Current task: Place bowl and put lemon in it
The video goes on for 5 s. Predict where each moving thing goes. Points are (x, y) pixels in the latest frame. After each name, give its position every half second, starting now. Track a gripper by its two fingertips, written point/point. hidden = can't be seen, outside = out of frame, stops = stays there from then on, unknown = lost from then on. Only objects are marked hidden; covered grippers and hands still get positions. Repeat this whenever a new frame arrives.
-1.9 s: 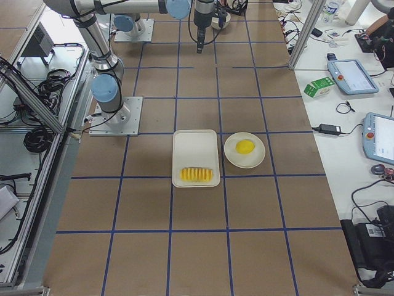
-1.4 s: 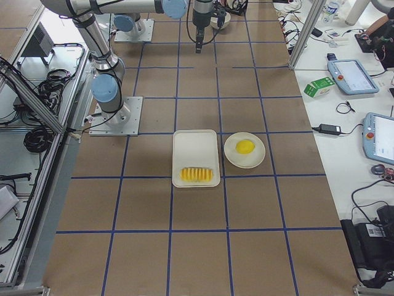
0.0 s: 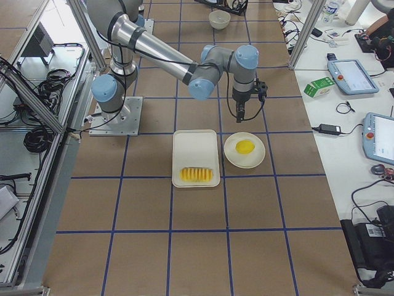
white bowl: (220, 20) (220, 20) (220, 20) (220, 19) (220, 18) hidden hidden hidden hidden (219, 60) (219, 60)
yellow lemon: (245, 147) (245, 147) (245, 147) (245, 147) (245, 145) (245, 125) (245, 104) (242, 86) (238, 70) (234, 55) (230, 51)
right gripper: (239, 122)/(238, 114) (248, 135)/(247, 127) (257, 148)/(255, 139) (253, 151)/(252, 141) (250, 152)/(249, 141) (250, 131)/(249, 121) (249, 111)/(249, 101) (247, 92)/(246, 83) (242, 75)/(241, 67) (237, 59)/(237, 52) (234, 56)/(233, 49)
left gripper: outside outside (218, 18)/(218, 14) (219, 16)/(219, 13) (220, 15)/(220, 14) (220, 27)/(220, 25) (220, 40)/(220, 37) outside outside outside outside

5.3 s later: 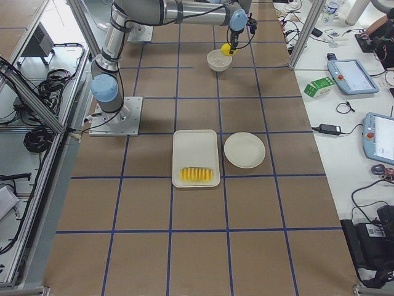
yellow lemon: (228, 49) (222, 55) (220, 58) (218, 60) stops
right gripper: (231, 54)/(231, 47) (225, 59)/(225, 52) (223, 61)/(222, 55) (221, 63)/(221, 57) (224, 61)/(223, 54) (228, 55)/(228, 49) (222, 54)/(222, 48) (218, 53)/(218, 48) stops

